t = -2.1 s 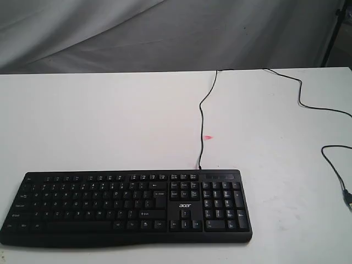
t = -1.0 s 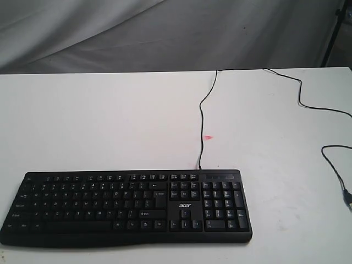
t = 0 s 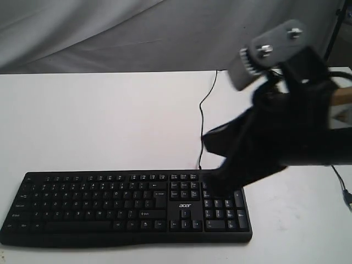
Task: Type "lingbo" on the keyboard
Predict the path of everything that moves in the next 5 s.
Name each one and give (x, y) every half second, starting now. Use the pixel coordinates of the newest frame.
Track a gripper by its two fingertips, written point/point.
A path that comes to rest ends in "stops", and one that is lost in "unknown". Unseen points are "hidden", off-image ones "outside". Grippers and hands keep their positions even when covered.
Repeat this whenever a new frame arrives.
robot's right gripper: (206, 142)/(206, 142) (107, 174)/(107, 174) (102, 181)/(102, 181) (98, 190)/(98, 190) (108, 186)/(108, 186) (113, 196)/(113, 196) (110, 199)/(110, 199) (112, 202)/(112, 202) (112, 203)/(112, 203) (97, 184)/(97, 184) (99, 188)/(99, 188)

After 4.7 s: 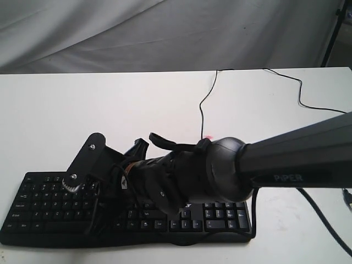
robot's right gripper: (98, 187)/(98, 187) (99, 188)/(99, 188) (99, 188)/(99, 188) (102, 194)/(102, 194) (103, 195)/(103, 195) (103, 195)/(103, 195) (96, 180)/(96, 180) (82, 199)/(82, 199) (83, 203)/(83, 203) (82, 213)/(82, 213) (81, 212)/(81, 212)

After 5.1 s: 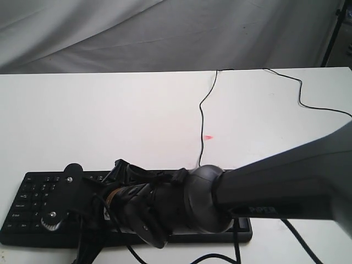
robot's right gripper: (81, 212)/(81, 212) (82, 213)/(82, 213) (84, 215)/(84, 215) (63, 195)/(63, 195) (68, 197)/(68, 197) (71, 202)/(71, 202) (72, 203)/(72, 203) (67, 194)/(67, 194) (68, 202)/(68, 202) (69, 209)/(69, 209) (73, 214)/(73, 214)

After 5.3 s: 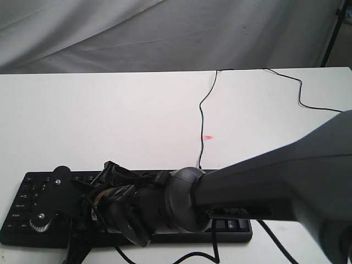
robot's right gripper: (73, 214)/(73, 214) (79, 190)/(79, 190) (104, 174)/(104, 174) (109, 177)/(109, 177) (111, 181)/(111, 181) (112, 188)/(112, 188) (112, 188)/(112, 188) (131, 172)/(131, 172) (217, 147)/(217, 147) (257, 161)/(257, 161) (322, 136)/(322, 136)

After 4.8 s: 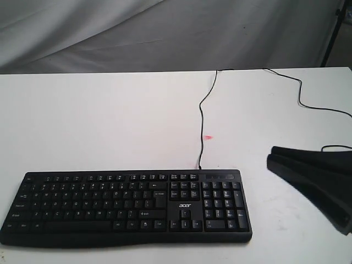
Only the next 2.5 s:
robot's right gripper: (270, 156)/(270, 156) outside outside outside outside outside

